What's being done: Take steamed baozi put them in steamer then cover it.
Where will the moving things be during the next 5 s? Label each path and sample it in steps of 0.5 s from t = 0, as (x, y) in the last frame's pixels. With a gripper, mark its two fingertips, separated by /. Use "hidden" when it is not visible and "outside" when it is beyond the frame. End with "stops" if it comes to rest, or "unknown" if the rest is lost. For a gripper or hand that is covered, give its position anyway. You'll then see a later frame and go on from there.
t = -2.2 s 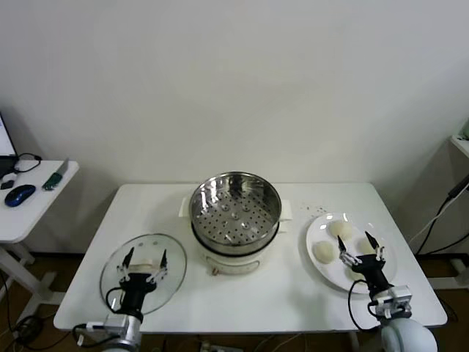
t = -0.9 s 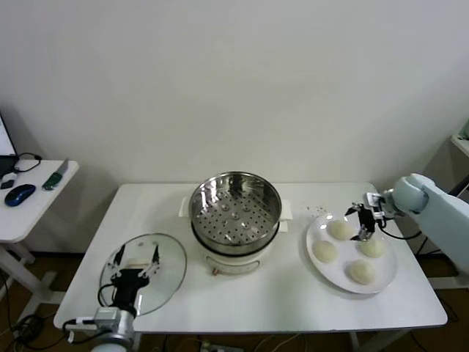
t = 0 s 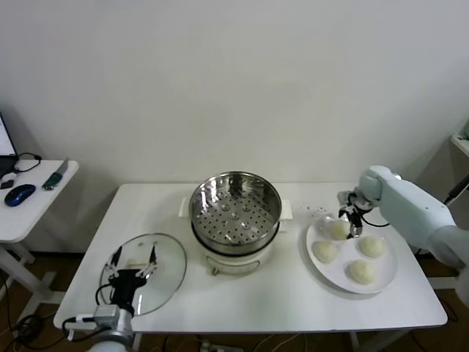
white baozi: (340, 230) (338, 229) (333, 216) (306, 176) (261, 169) (237, 185) (235, 196) stops
robot's left gripper: (120, 245)/(152, 245) (119, 246)/(151, 245) (118, 247)/(150, 247) (121, 250)/(153, 250) (120, 253)/(153, 253) (123, 255)/(155, 256) (123, 256)/(155, 257) (124, 260)/(156, 261) (122, 262)/(154, 263) (121, 258)/(154, 259) (120, 259)/(152, 260)
robot's right gripper: (342, 218)/(350, 240) (340, 221)/(347, 240) (338, 211)/(346, 229) (300, 166)/(316, 182) (249, 161)/(271, 168) (225, 186)/(248, 186) (224, 196)/(248, 196) (227, 189)/(252, 190) (250, 162)/(273, 176) (314, 188)/(327, 212) (334, 228)/(343, 252)

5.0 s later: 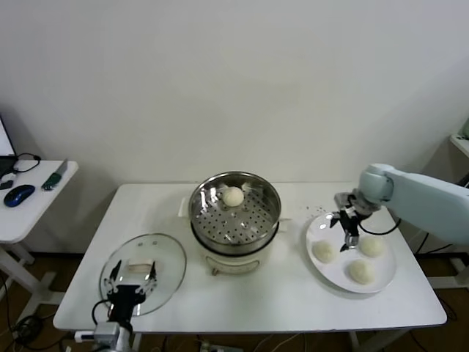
white baozi: (324, 252) (324, 252) (323, 237) (322, 219) (283, 200) (235, 180) (217, 213) (215, 218) stops
robot's left gripper: (120, 259)/(152, 260) (117, 261)/(150, 262) (118, 262)/(150, 262) (122, 262)/(154, 263) (129, 259)/(161, 260) (129, 257)/(162, 259) (126, 255)/(159, 257) (127, 255)/(159, 257) (123, 254)/(156, 256) (123, 254)/(156, 257) (122, 258)/(156, 260)
robot's right gripper: (334, 228)/(343, 252) (325, 239)/(333, 262) (324, 243)/(330, 262) (323, 221)/(328, 240) (294, 167)/(298, 186) (238, 172)/(242, 191) (218, 204)/(222, 223) (216, 207)/(221, 230) (244, 184)/(251, 208) (311, 203)/(322, 228) (352, 243)/(365, 269)

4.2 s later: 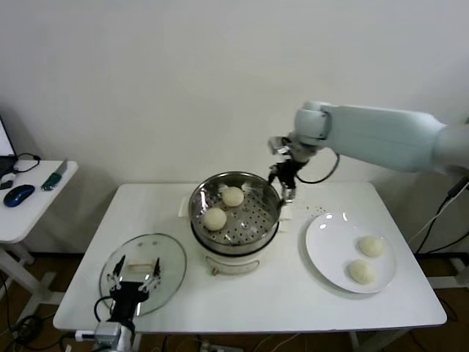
white baozi: (361, 271) (361, 271) (361, 271) (361, 271) (357, 263) (338, 224) (291, 190) (254, 217) (240, 231) stops
robot's left gripper: (123, 255)/(156, 257) (122, 255)/(155, 258) (122, 259)/(155, 261) (122, 259)/(155, 261) (121, 260)/(154, 262) (124, 261)/(157, 263) (125, 264)/(158, 267) (125, 260)/(158, 265) (126, 261)/(159, 265) (127, 262)/(160, 266) (130, 262)/(162, 267)
robot's right gripper: (271, 186)/(280, 209) (333, 220)/(344, 245) (359, 253)/(371, 279) (361, 260)/(373, 286) (358, 261)/(368, 282) (336, 216)/(353, 234) (280, 180)/(304, 189) (242, 213)/(266, 215) (231, 232)/(256, 231) (229, 223)/(257, 223) (259, 192)/(285, 203)

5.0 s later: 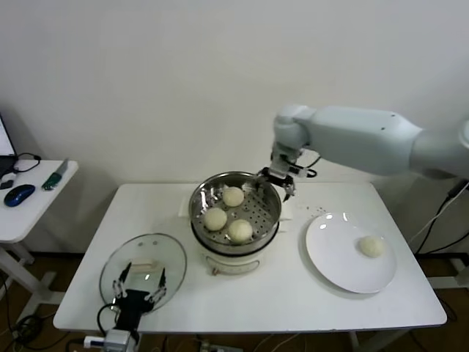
white baozi: (372, 246) (372, 246) (372, 246) (372, 246) (372, 246) (370, 241) (344, 205) (306, 193) (266, 191) (259, 203) (260, 209)
robot's left gripper: (130, 262)/(162, 267) (132, 260)/(165, 265) (132, 262)/(165, 266) (131, 262)/(164, 267) (131, 263)/(163, 268) (131, 265)/(164, 269) (138, 261)/(170, 266) (141, 254)/(174, 260) (135, 255)/(168, 261) (131, 259)/(164, 264) (131, 260)/(164, 264)
robot's right gripper: (259, 192)/(285, 203) (329, 195)/(342, 218) (364, 233)/(374, 257) (369, 235)/(378, 259) (371, 237)/(380, 261) (371, 237)/(378, 256) (348, 203)/(353, 221) (300, 168)/(302, 186) (264, 176)/(267, 195) (262, 196)/(266, 214) (260, 197)/(265, 219)

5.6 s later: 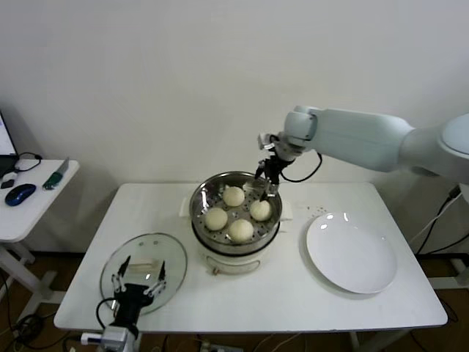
glass lid with white handle: (143, 274) (143, 274) (143, 274) (143, 274) (143, 274) (143, 274) (143, 273) (140, 268) (128, 248) (116, 228) (160, 215)
robot's left gripper: (129, 256)/(162, 261) (125, 247)/(159, 251) (117, 238)/(148, 249) (124, 242)/(142, 261) (137, 249)/(146, 269) (136, 244)/(142, 263) (136, 236)/(141, 253) (141, 240)/(143, 247) (129, 234)/(129, 235) (113, 201)/(114, 203) (158, 169)/(158, 171)
robot's right gripper: (259, 180)/(263, 203) (268, 164)/(264, 188) (296, 168)/(280, 187) (337, 181)/(314, 190) (358, 213)/(333, 219) (364, 225)/(339, 229) (363, 230)/(338, 234) (358, 233)/(334, 237) (359, 231)/(334, 236) (358, 226)/(333, 232) (358, 223)/(334, 229)

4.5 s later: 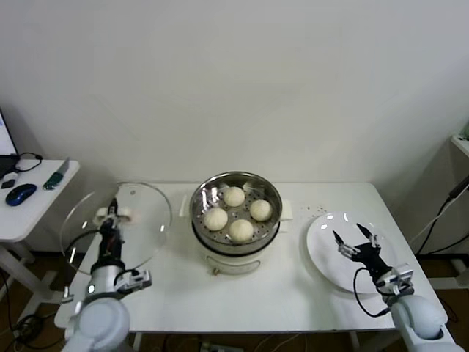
glass lid with white handle: (116, 228) (160, 215) (204, 202) (222, 203) (235, 207) stops
robot's left gripper: (113, 201)/(114, 203) (158, 169)/(158, 171) (205, 169)/(205, 171) (231, 173)/(231, 175) (237, 178)/(237, 180) (236, 178)/(236, 180) (235, 180)/(235, 182) (231, 176)/(232, 189) (216, 175)/(223, 197) (169, 186)/(189, 205) (123, 227)/(154, 235)
robot's right gripper: (358, 226)/(333, 232) (358, 223)/(334, 229) (365, 226)/(340, 232) (368, 229)/(343, 235) (367, 228)/(342, 235) (365, 229)/(340, 236) (363, 230)/(338, 237) (362, 230)/(338, 237) (362, 230)/(338, 237) (360, 230)/(336, 237) (356, 230)/(332, 238)

